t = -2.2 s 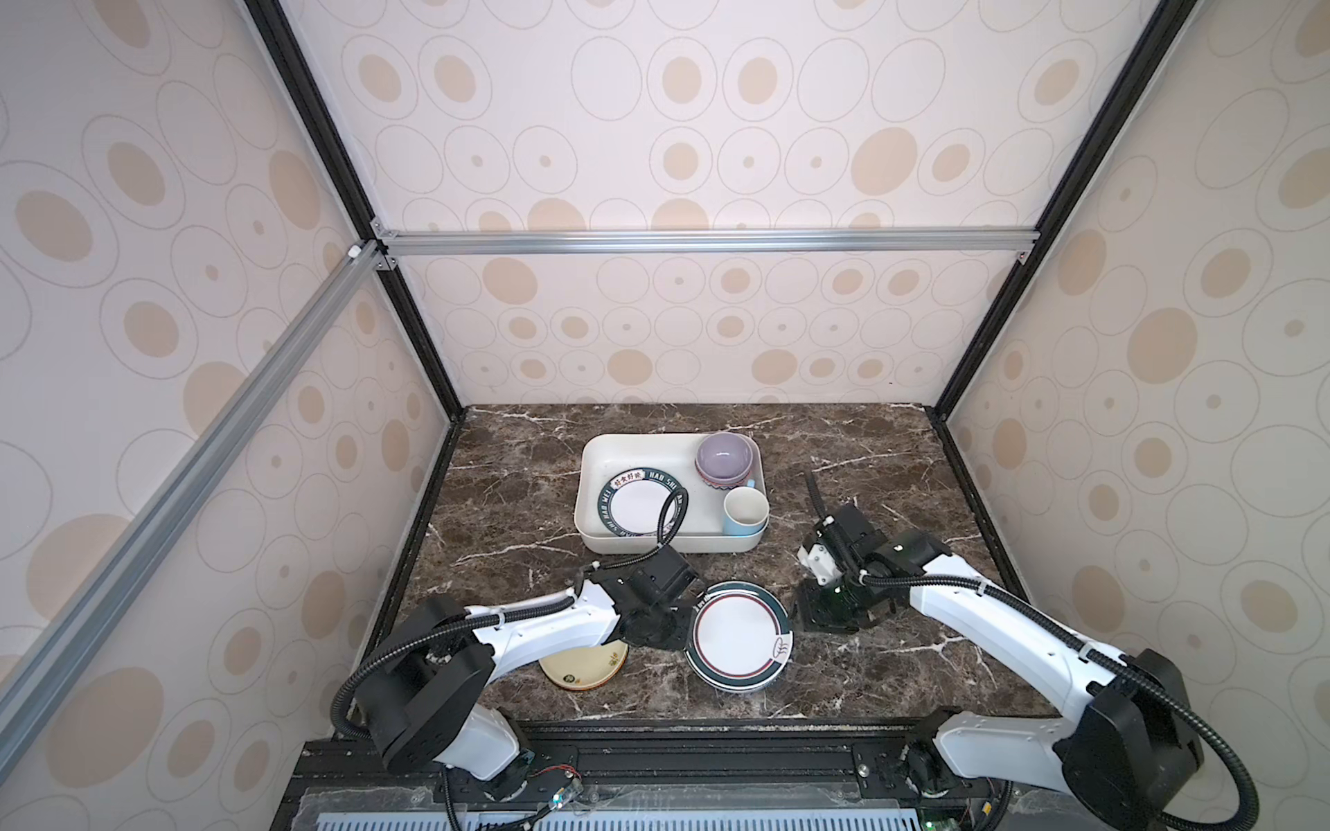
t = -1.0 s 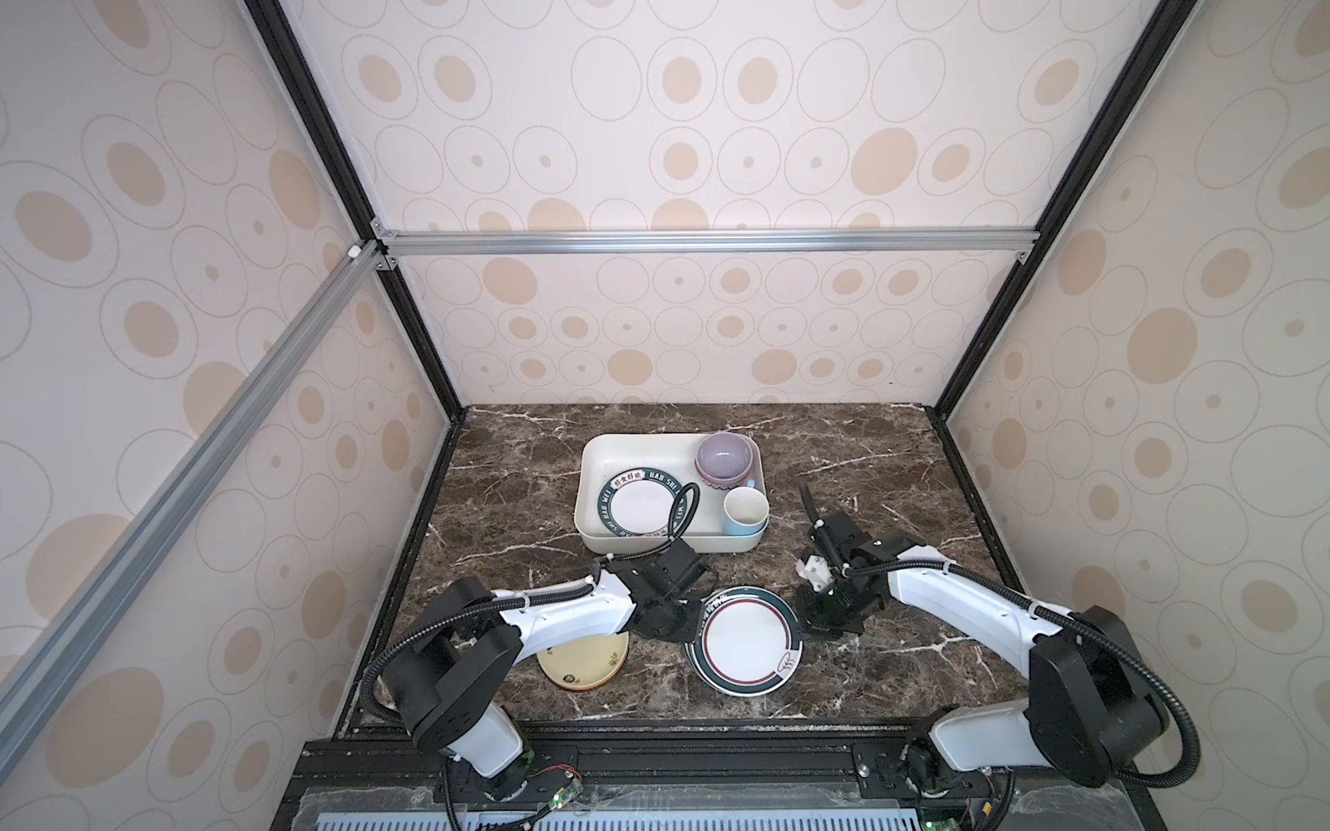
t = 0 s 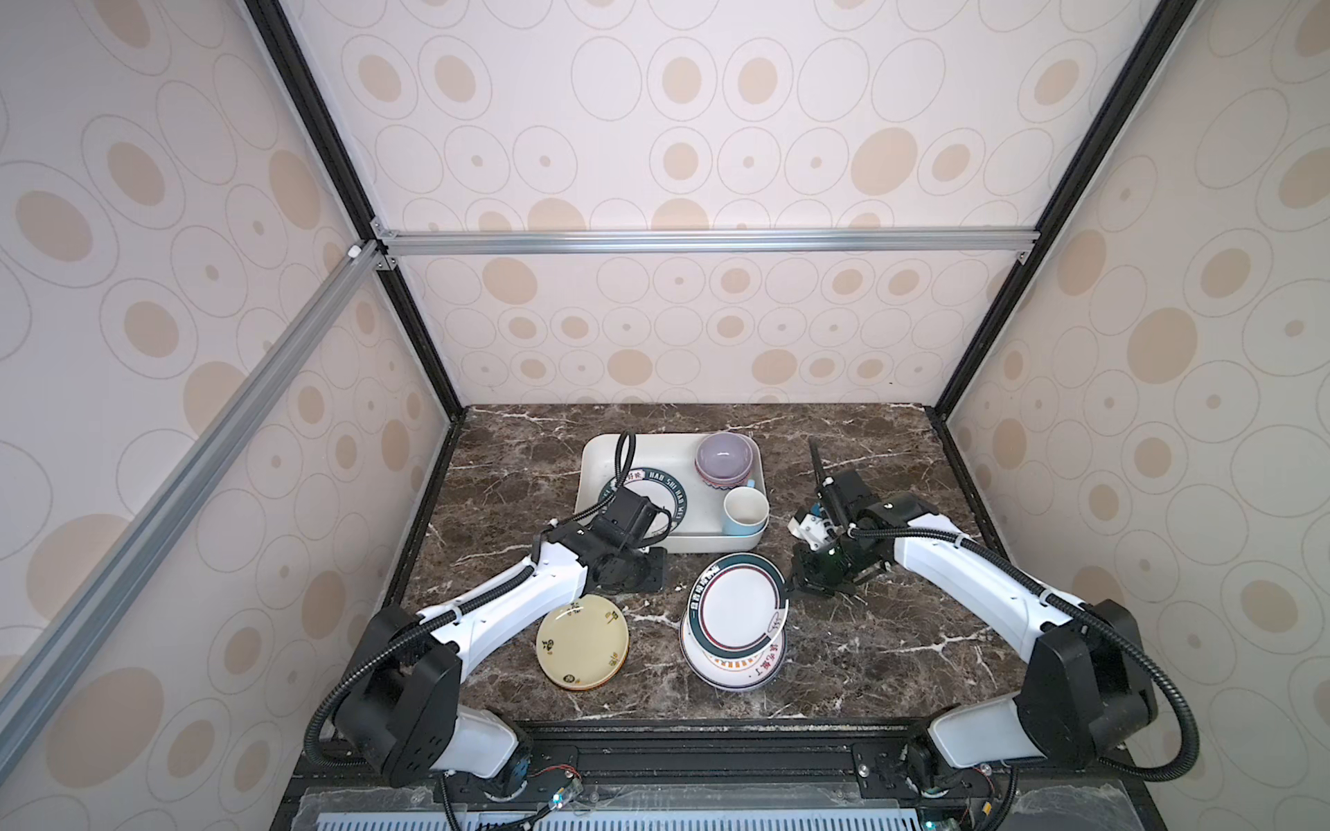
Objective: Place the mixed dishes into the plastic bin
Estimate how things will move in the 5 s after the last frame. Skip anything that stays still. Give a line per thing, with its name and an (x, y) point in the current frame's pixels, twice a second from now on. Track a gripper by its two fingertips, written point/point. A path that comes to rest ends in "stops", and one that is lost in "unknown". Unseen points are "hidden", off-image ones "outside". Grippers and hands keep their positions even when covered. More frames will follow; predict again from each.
white plate with green and red rim: (738, 605) (726, 587) (705, 546) (677, 498) (655, 480) (644, 494) stops
robot's left gripper: (649, 578)/(668, 578) (634, 555)/(654, 553) (563, 502)/(596, 494) (534, 486)/(585, 471) (526, 478)/(574, 461) stops
robot's right gripper: (781, 594)/(782, 594) (773, 581)/(773, 581) (754, 534)/(754, 534) (721, 488)/(721, 488) (694, 470)/(694, 470) (682, 483)/(682, 483) stops

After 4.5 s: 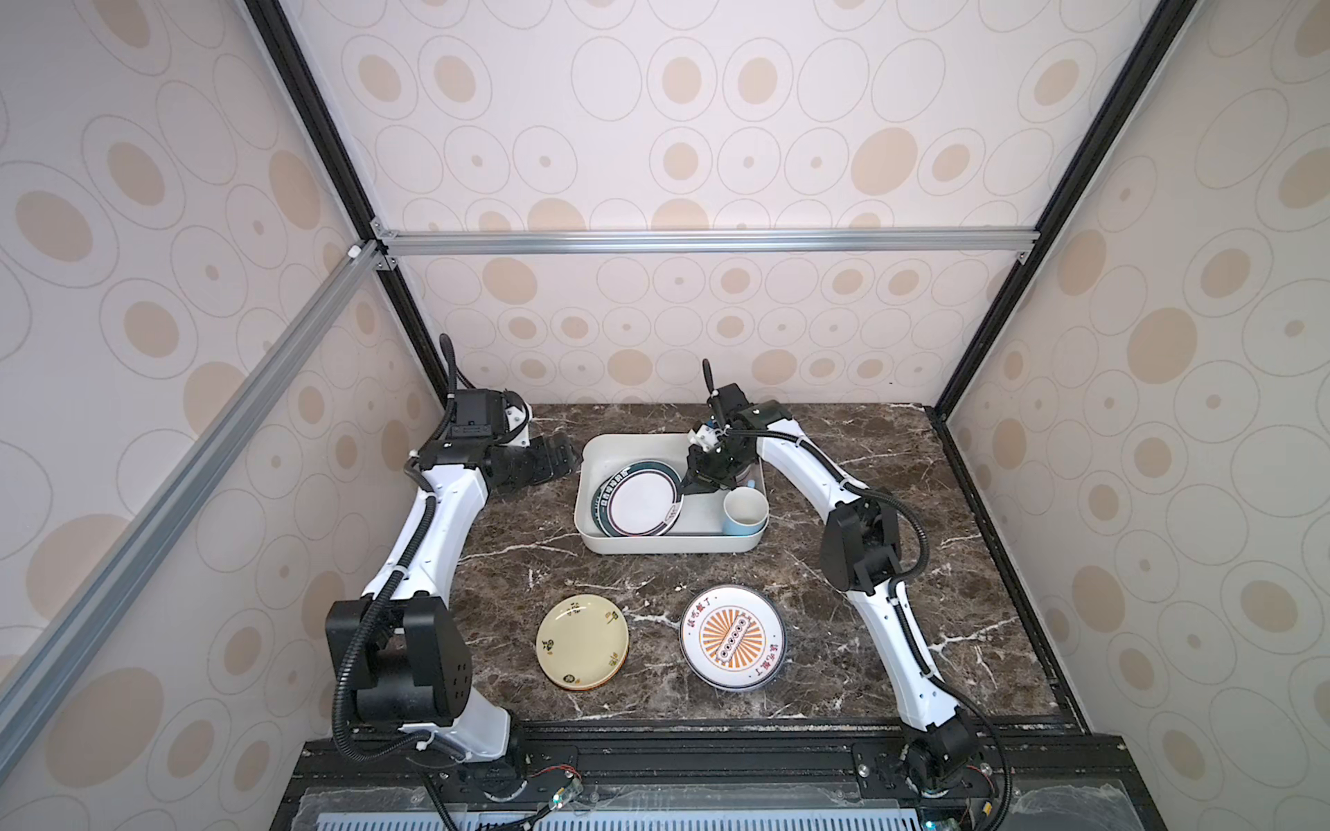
robot's left gripper: (534, 474)/(579, 458) (533, 473)/(578, 456) (532, 476)/(577, 459) (531, 476)/(576, 460) (531, 476)/(576, 460) (531, 476)/(576, 459) (577, 495)/(626, 489) (628, 588)/(675, 589) (671, 630)/(694, 633) (669, 638)/(684, 640) (682, 628)/(685, 629)
robot's right gripper: (677, 488)/(677, 488) (675, 483)/(675, 483) (672, 485)/(672, 485) (672, 486)/(672, 486) (668, 488)/(681, 491) (675, 478)/(691, 479) (720, 487)/(739, 483) (769, 586)/(791, 583) (790, 630)/(812, 629) stops

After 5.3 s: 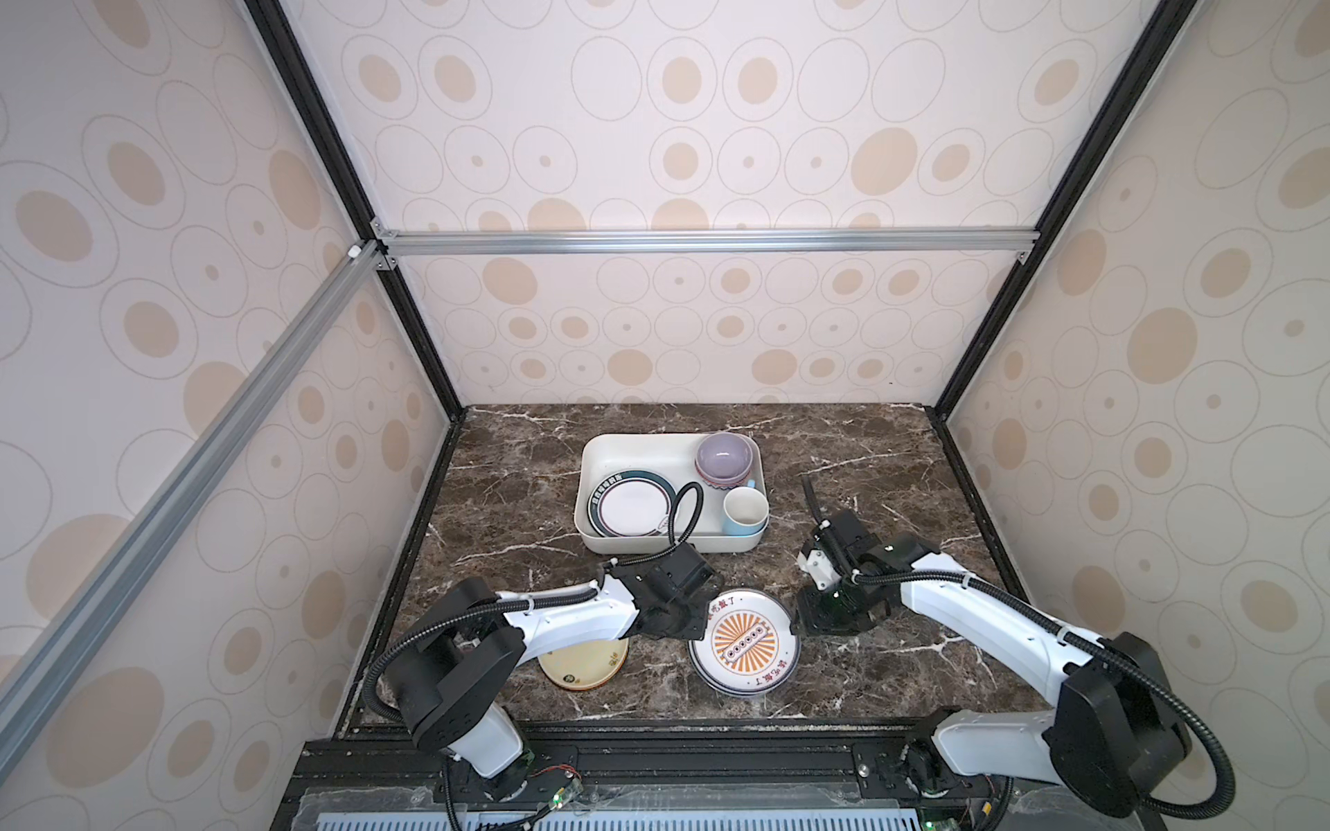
white plate with orange sunburst: (744, 640) (744, 633) (744, 625) (738, 596) (704, 524) (659, 485) (639, 488) (634, 495) stops
robot's left gripper: (692, 621)/(693, 622) (700, 620)/(702, 620) (697, 616)/(701, 616) (639, 561)/(682, 559) (576, 493)/(628, 481) (518, 485)/(568, 467) (523, 491)/(569, 472) (526, 490)/(570, 470) (525, 489)/(570, 471) (523, 491)/(569, 473) (571, 528)/(614, 515)
robot's right gripper: (790, 629)/(812, 629) (789, 635)/(805, 637) (785, 622)/(786, 622) (780, 589)/(781, 589) (748, 506)/(749, 506) (679, 458)/(680, 458) (667, 473)/(668, 473) (662, 485)/(669, 485) (664, 501)/(678, 500) (666, 502)/(686, 495) (723, 526)/(745, 516)

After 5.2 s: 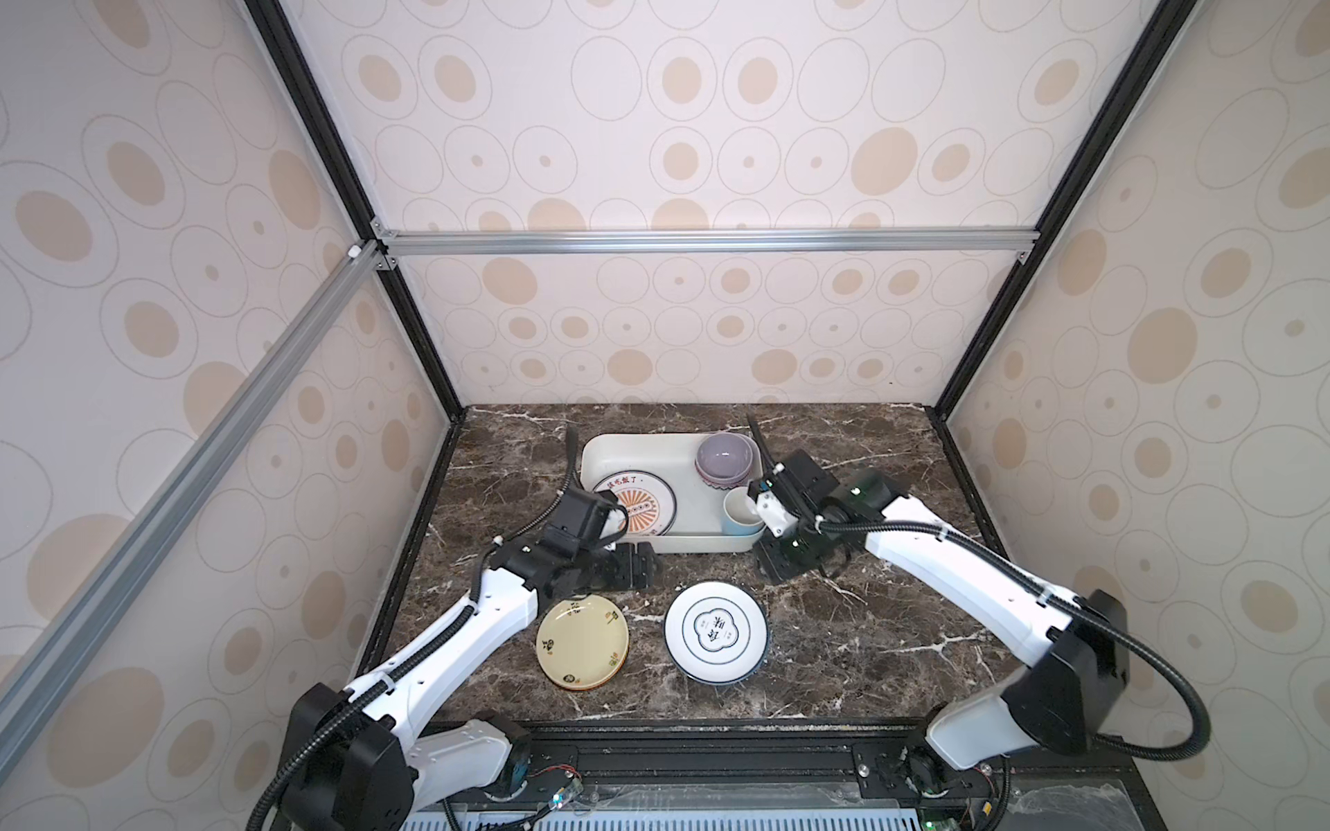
white plate with black flower emblem: (717, 632) (717, 632) (717, 632) (715, 632) (705, 630) (705, 635) (701, 616) (681, 531) (633, 486) (629, 483) (633, 499)
robot's left gripper: (615, 571)/(658, 566) (642, 635)/(688, 634) (647, 639)/(693, 635) (651, 635)/(696, 629) (662, 617)/(703, 611) (677, 625)/(692, 623) (683, 595)/(688, 594) (660, 499)/(664, 498) (614, 476)/(618, 475) (609, 470)/(613, 468) (612, 494)/(620, 491)
robot's right gripper: (753, 573)/(775, 563) (785, 648)/(803, 645) (772, 646)/(783, 645) (755, 638)/(765, 637) (747, 628)/(753, 627) (741, 633)/(746, 632) (744, 612)/(753, 611) (750, 581)/(762, 577) (736, 548)/(758, 541) (716, 502)/(740, 494) (718, 504)/(743, 497)

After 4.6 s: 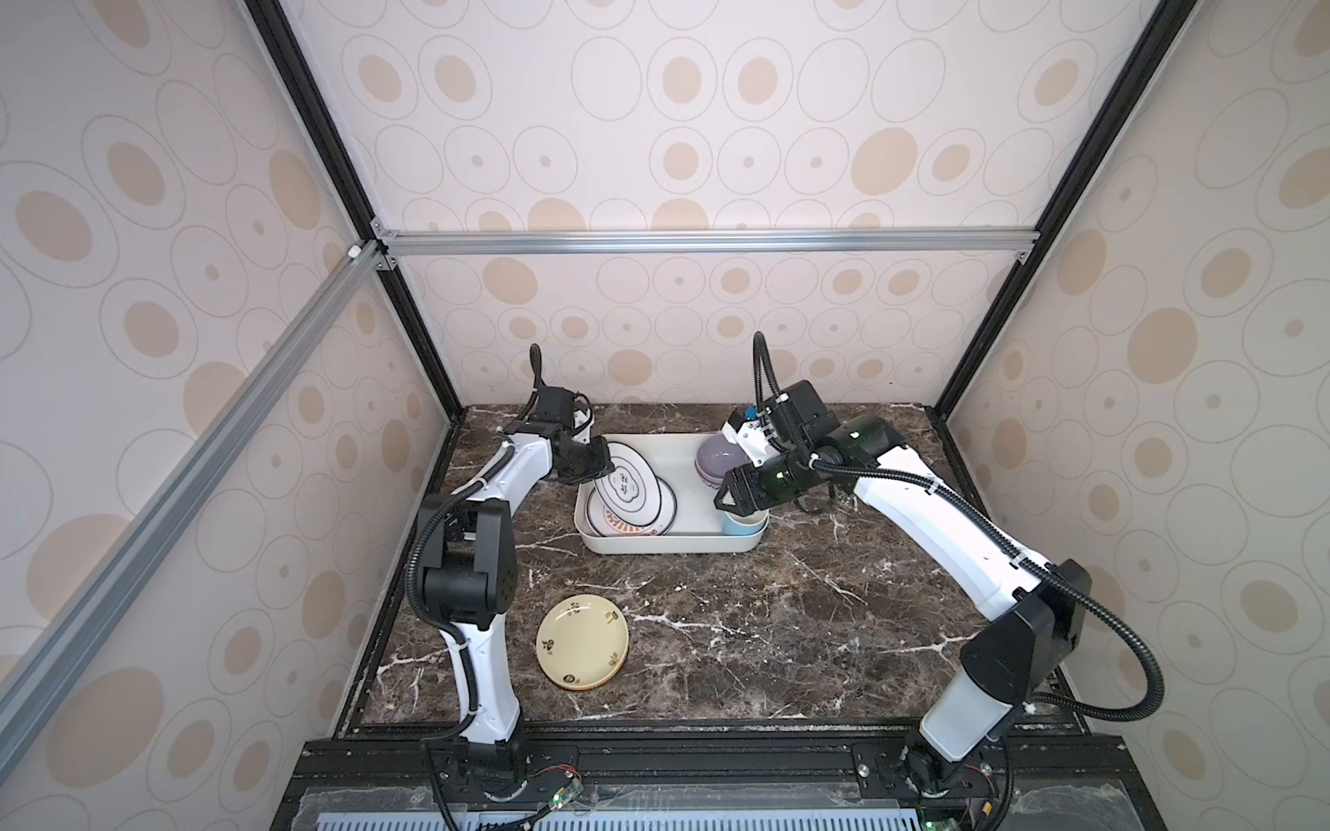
cream yellow plate: (582, 642) (582, 642) (582, 642) (582, 642) (582, 642) (582, 642) (583, 641) (602, 640) (636, 640) stops
robot's left gripper: (610, 469)/(613, 468) (609, 502)/(622, 497) (604, 509)/(629, 501) (584, 505)/(617, 496) (546, 547)/(582, 537) (532, 632)/(572, 611) (537, 650)/(575, 623) (549, 646)/(585, 622) (592, 629)/(625, 613) (606, 615)/(637, 601) (589, 646)/(623, 632)
robot's right gripper: (715, 501)/(739, 494) (718, 506)/(743, 499) (730, 517)/(756, 511) (733, 519)/(759, 513) (712, 533)/(736, 525) (718, 579)/(740, 570) (743, 597)/(766, 586) (751, 600)/(775, 589) (756, 601)/(780, 590) (759, 598)/(783, 587) (754, 591)/(779, 579)

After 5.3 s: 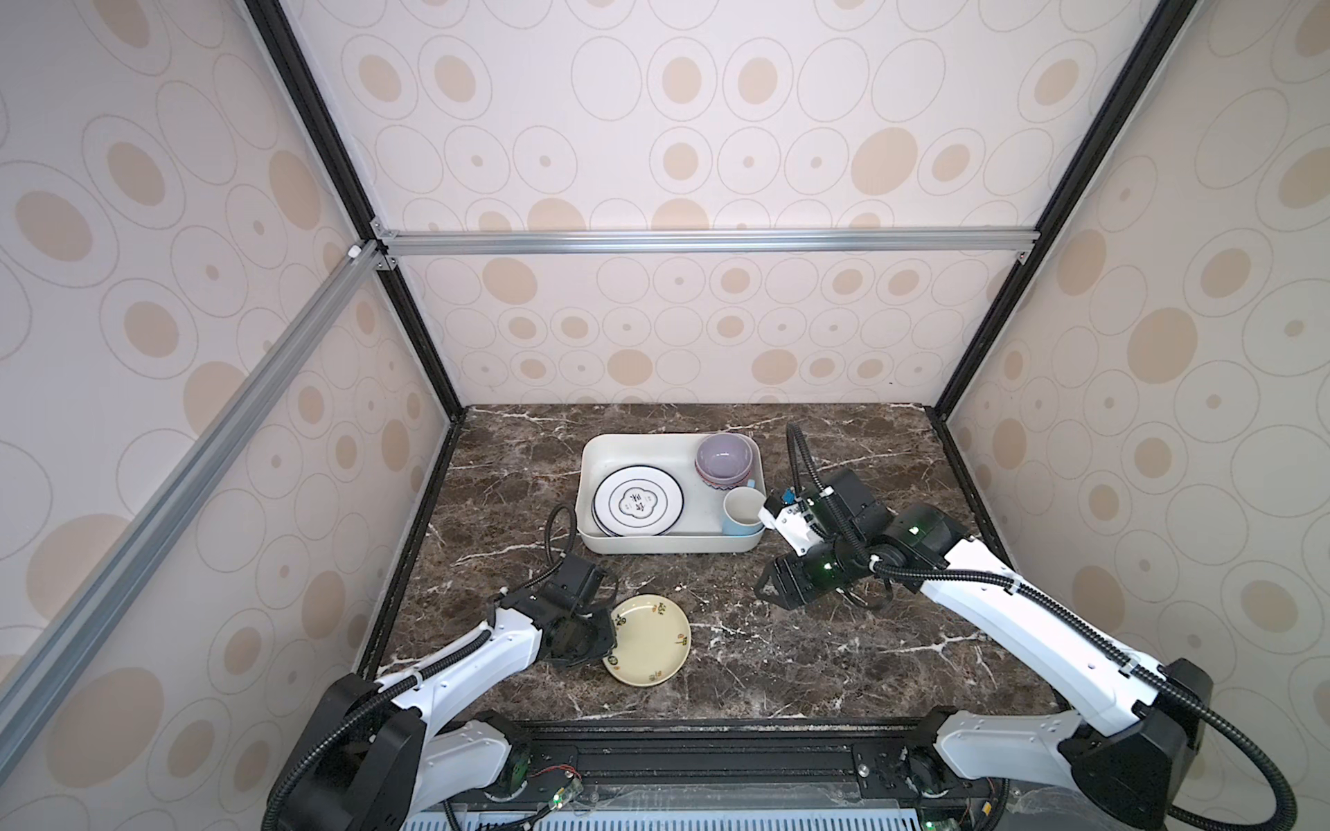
cream yellow plate: (646, 640) (655, 629) (651, 631) (651, 629) (646, 625) (644, 605) (653, 533) (649, 499) stops
robot's left gripper: (600, 651)/(612, 646) (607, 635)/(613, 632) (603, 633)/(608, 632) (607, 633)/(609, 633) (601, 627)/(604, 627) (605, 596)/(606, 596) (618, 544)/(619, 544) (608, 490)/(609, 490) (608, 482)/(609, 481) (606, 486)/(607, 485) (598, 504)/(614, 499)
robot's right gripper: (754, 592)/(779, 580) (754, 592)/(778, 581) (747, 590)/(771, 579) (750, 588)/(774, 577) (745, 578)/(768, 568) (738, 567)/(761, 557) (738, 551)/(761, 542) (724, 515)/(748, 505) (704, 494)/(741, 480) (698, 485)/(739, 472) (701, 494)/(743, 483)

